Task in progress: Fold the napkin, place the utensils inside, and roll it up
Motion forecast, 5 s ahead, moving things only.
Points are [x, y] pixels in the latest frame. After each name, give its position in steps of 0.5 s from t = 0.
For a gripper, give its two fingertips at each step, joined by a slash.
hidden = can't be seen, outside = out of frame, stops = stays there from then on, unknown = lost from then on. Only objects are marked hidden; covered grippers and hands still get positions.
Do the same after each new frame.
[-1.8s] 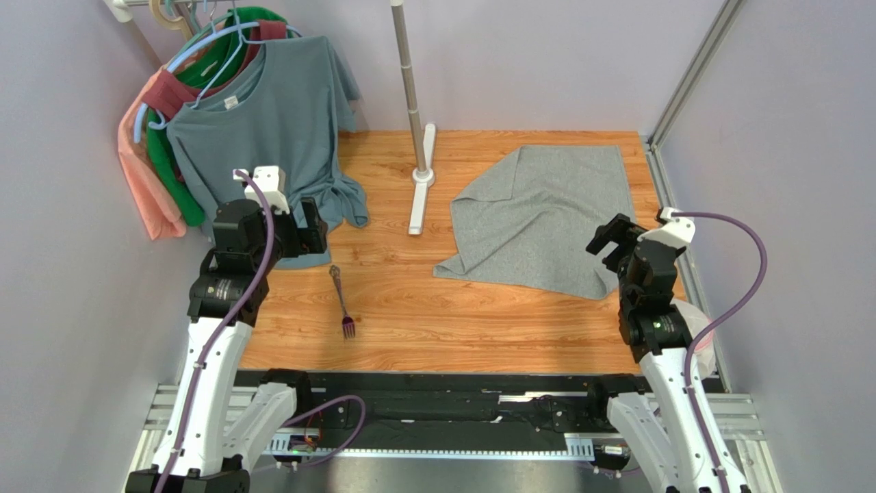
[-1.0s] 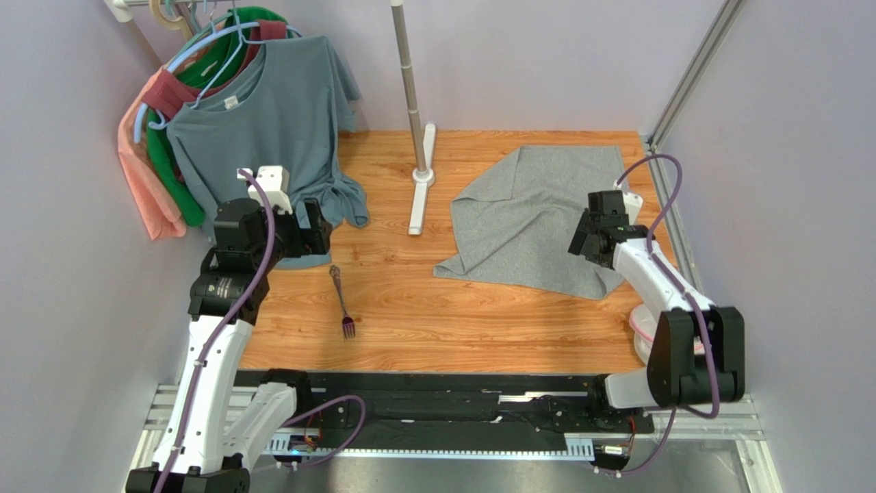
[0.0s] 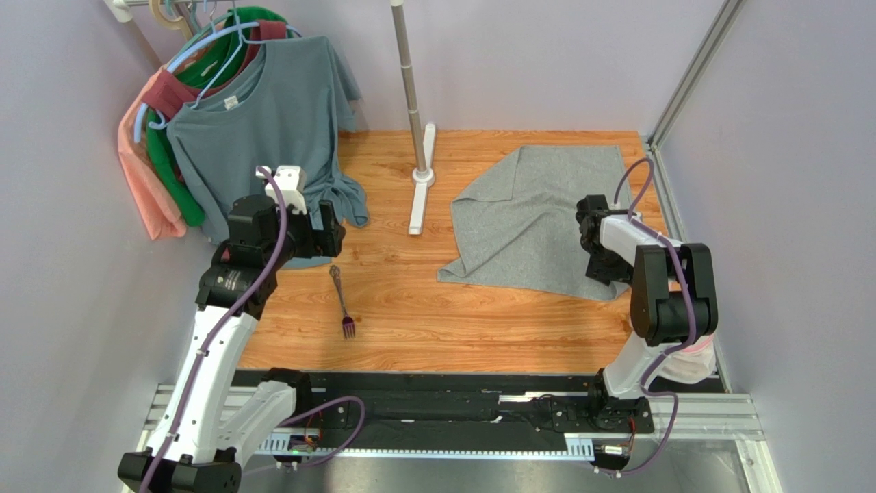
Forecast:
grey cloth napkin: [546, 223] [548, 225] [549, 226] [549, 226] [547, 227] [538, 237] [531, 246] stops
robot's right gripper: [611, 283]/[639, 289] [639, 291]/[667, 299] [605, 251]/[638, 262] [489, 255]/[515, 258] [490, 266]/[515, 270] [479, 290]/[505, 291] [471, 269]/[500, 270] [482, 211]/[497, 214] [486, 208]/[498, 211] stops

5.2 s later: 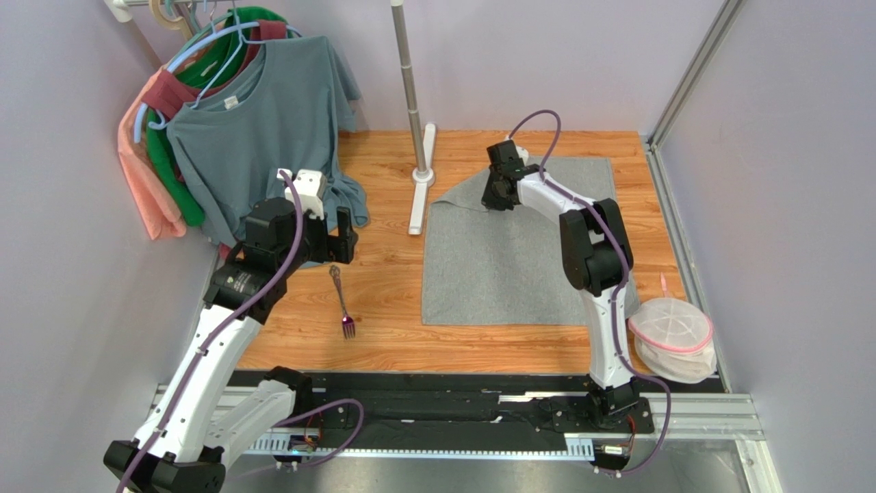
robot's right gripper: [490, 205]/[490, 206] [479, 186]/[479, 186] [455, 162]/[455, 162] [443, 132]/[452, 143] [469, 145]/[486, 149] [423, 304]/[434, 296] [417, 321]/[426, 311] [418, 323]/[427, 314] [420, 326]/[428, 317] [420, 324]/[425, 318] [422, 322]/[422, 322]

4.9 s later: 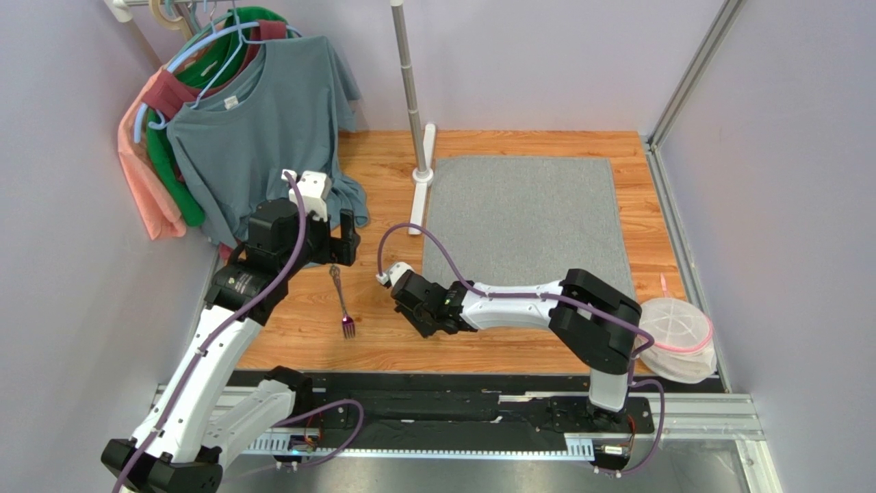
grey cloth napkin: [527, 242] [529, 241] [533, 237] [538, 232] [546, 225] [552, 220] [555, 217] [556, 216] [557, 215] stops
robot's right gripper: [422, 322]/[422, 321] [432, 313]/[432, 313] [478, 259]/[478, 259] [508, 234]/[508, 234] [541, 205]/[541, 205] [562, 188]/[562, 188] [581, 171]/[581, 171] [590, 168]/[590, 168] [597, 157]/[597, 157] [605, 157]/[605, 157] [609, 149]/[609, 149]

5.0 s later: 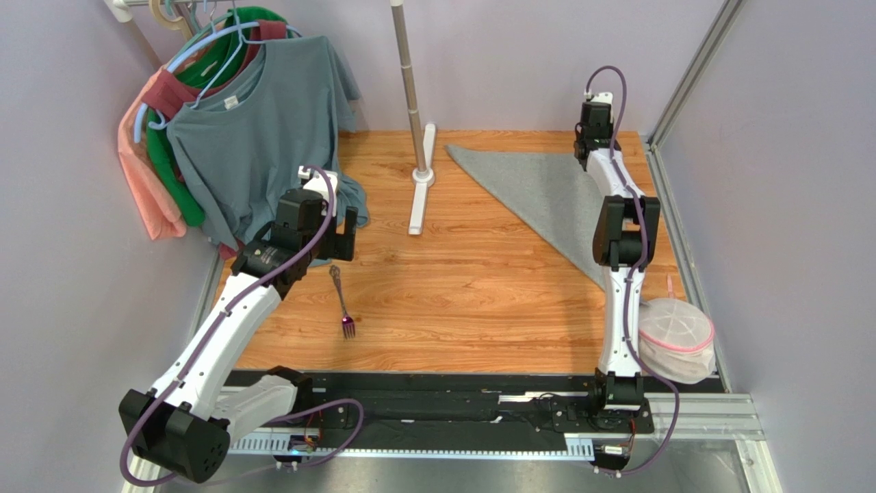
grey cloth napkin: [561, 210] [561, 210] [561, 210] [561, 210] [561, 210] [561, 210] [561, 210] [559, 211] [549, 225] [542, 234] [542, 234]
robot's right gripper: [609, 149]/[609, 149] [594, 151]/[618, 149] [569, 168]/[593, 165] [526, 215]/[545, 209] [527, 224]/[541, 219] [533, 233]/[546, 229] [538, 232]/[544, 230] [537, 232]/[537, 232] [513, 244]/[513, 244] [498, 251]/[499, 251] [550, 204]/[564, 207]

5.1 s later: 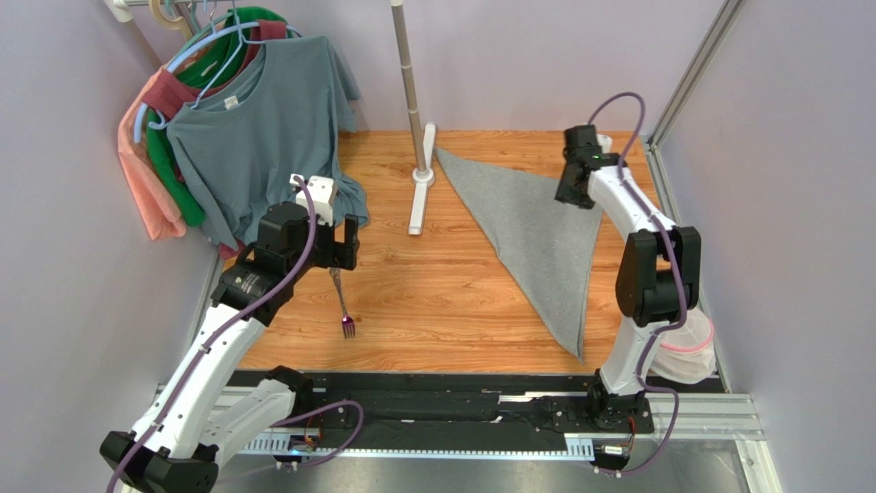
robot's left gripper: [318, 234]/[358, 242] [318, 234]/[357, 242] [317, 234]/[357, 241] [318, 233]/[357, 241] [318, 234]/[358, 241] [320, 234]/[359, 242] [321, 235]/[360, 243] [321, 231]/[360, 239] [284, 197]/[327, 195] [311, 279]/[339, 267] [329, 301]/[347, 290]
robot's right gripper: [567, 202]/[579, 205] [605, 203]/[614, 207] [603, 197]/[610, 200] [604, 196]/[608, 198] [605, 195]/[607, 196] [607, 190]/[607, 190] [604, 184]/[605, 184] [598, 174]/[614, 181] [537, 152]/[557, 155] [510, 200]/[529, 203] [519, 198]/[538, 201]

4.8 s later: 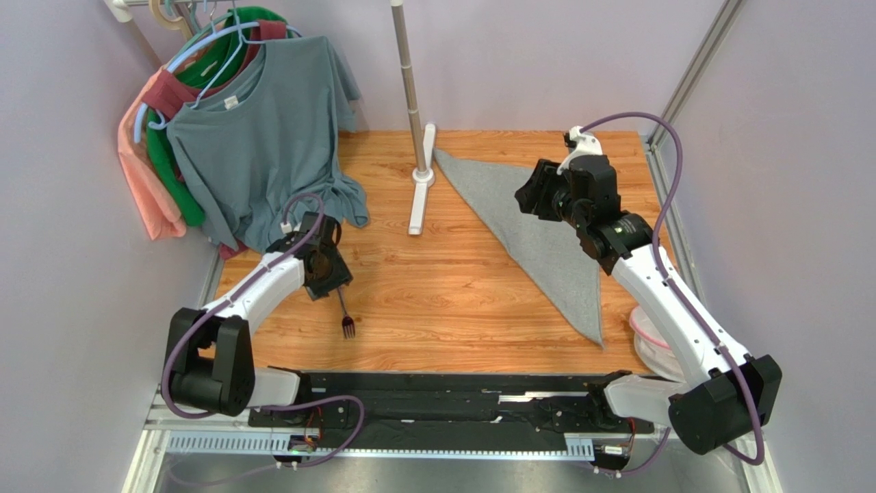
purple metal fork: [342, 301] [342, 301] [344, 300] [367, 280] [393, 263] [400, 262] [403, 265] [475, 231] [513, 228] [516, 238] [515, 240]
robot's left gripper: [328, 293]/[346, 283] [334, 304]/[345, 297] [343, 297]/[343, 297] [367, 275]/[367, 275] [393, 258]/[393, 258] [400, 256]/[400, 256] [397, 258]/[405, 254] [358, 223]/[389, 215] [342, 206]/[375, 202] stops
robot's right gripper: [519, 193]/[538, 196] [520, 201]/[539, 204] [517, 210]/[535, 214] [451, 261]/[465, 259] [413, 277]/[425, 277] [410, 286]/[417, 287] [411, 288]/[411, 288] [492, 242]/[492, 242] [526, 255]/[526, 255] stops

